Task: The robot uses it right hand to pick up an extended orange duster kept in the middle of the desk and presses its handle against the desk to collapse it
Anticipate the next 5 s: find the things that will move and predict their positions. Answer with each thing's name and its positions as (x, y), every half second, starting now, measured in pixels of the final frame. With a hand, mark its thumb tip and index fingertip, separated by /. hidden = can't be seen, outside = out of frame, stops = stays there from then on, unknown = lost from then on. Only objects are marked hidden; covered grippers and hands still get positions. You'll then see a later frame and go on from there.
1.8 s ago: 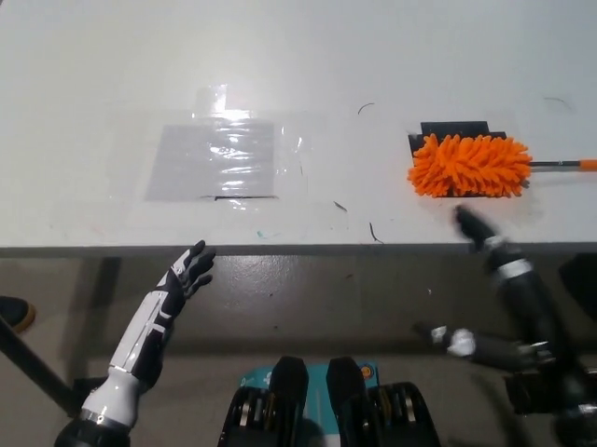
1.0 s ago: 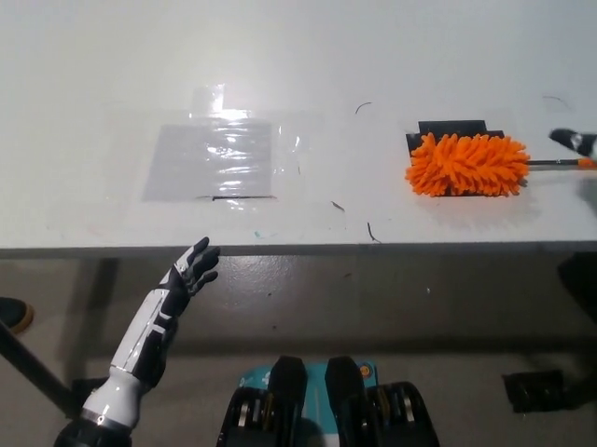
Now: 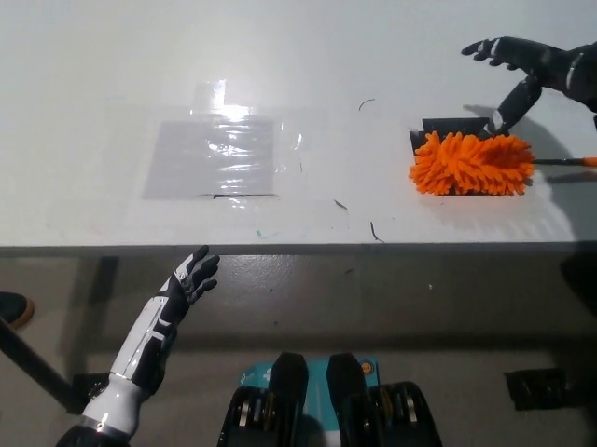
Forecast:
orange duster: (493, 167) (493, 167) (493, 167) (493, 167) (493, 167) (493, 167) (493, 154) (500, 75) (504, 28) hidden (481, 11)
left robot hand: (206, 247)/(218, 257) (207, 248)/(219, 258) (207, 250)/(219, 261) (207, 250)/(219, 261) (207, 250)/(219, 261) (207, 250)/(219, 261) (208, 245)/(220, 256) (209, 247)/(221, 258) (210, 249)/(222, 260) (209, 254)/(220, 265) (206, 267)/(218, 278)
right robot hand: (481, 136)/(462, 52) (438, 166)/(416, 89) (437, 183)/(410, 114) (451, 193)/(422, 124) (464, 205)/(440, 136) (458, 188)/(441, 132) (459, 169)/(447, 121) (455, 70)/(462, 45) (453, 11)/(471, 0) outside outside

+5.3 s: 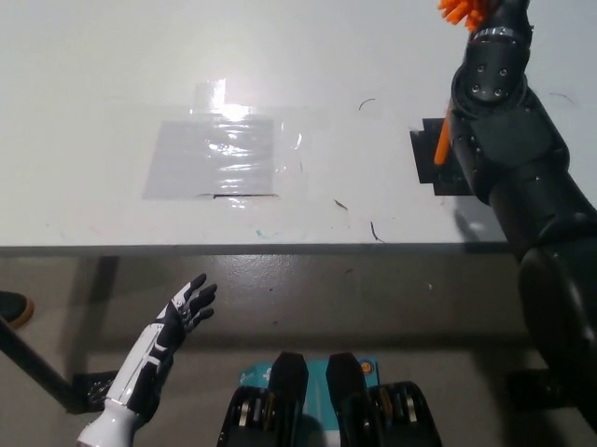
orange duster: (472, 13) (474, 22) (465, 43) (469, 73) (487, 70) (479, 43) hidden (454, 63) (450, 139) stops
left robot hand: (204, 275)/(215, 286) (204, 274)/(216, 284) (205, 264)/(216, 274) (205, 262)/(217, 272) (205, 263)/(216, 274) (205, 263)/(216, 274) (205, 264)/(216, 275) (206, 264)/(217, 275) (206, 264)/(218, 276) (208, 263)/(219, 274) (210, 256)/(221, 267)
right robot hand: outside outside (448, 0)/(499, 0) (448, 30)/(507, 15) (468, 31)/(526, 25) (460, 7)/(518, 0) outside (422, 77)/(421, 27) (412, 142)/(393, 66) (382, 91)/(375, 3) (387, 134)/(403, 42)

